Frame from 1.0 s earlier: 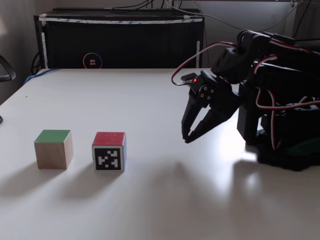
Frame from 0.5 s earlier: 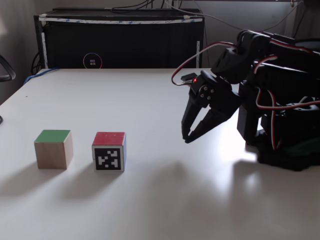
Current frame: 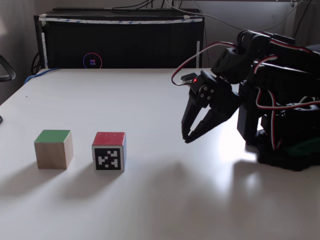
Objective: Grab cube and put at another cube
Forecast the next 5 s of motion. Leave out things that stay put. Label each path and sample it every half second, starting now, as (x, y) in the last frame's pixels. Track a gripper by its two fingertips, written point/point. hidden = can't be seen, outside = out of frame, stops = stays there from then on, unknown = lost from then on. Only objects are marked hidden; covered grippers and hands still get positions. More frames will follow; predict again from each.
wooden cube with green top: (54, 149) (54, 149) (54, 149) (54, 149) (54, 149) (54, 149) (54, 149) (53, 149) (53, 148) (53, 145) (53, 143)
gripper: (186, 142)/(186, 142) (186, 142)/(186, 142) (178, 138)/(178, 138) (142, 84)/(135, 77) (92, 85)/(62, 62) (82, 117)/(36, 101) (78, 128)/(33, 116) (71, 145)/(24, 133) (67, 153)/(32, 144) (65, 150)/(41, 143) (65, 145)/(41, 137)

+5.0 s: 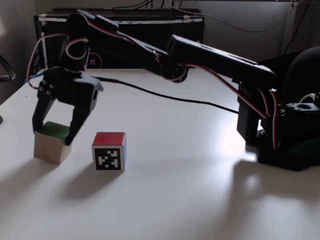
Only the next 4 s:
wooden cube with green top: (53, 143) (74, 120) (95, 97) (114, 110) (113, 119) (112, 122) (111, 125) stops
gripper: (65, 145)/(41, 137) (73, 112)/(48, 104) (107, 99)/(81, 93) (128, 112)/(102, 107) (126, 120)/(101, 115) (125, 123)/(99, 119) (126, 124)/(91, 118) (136, 93)/(90, 84) (179, 30)/outside

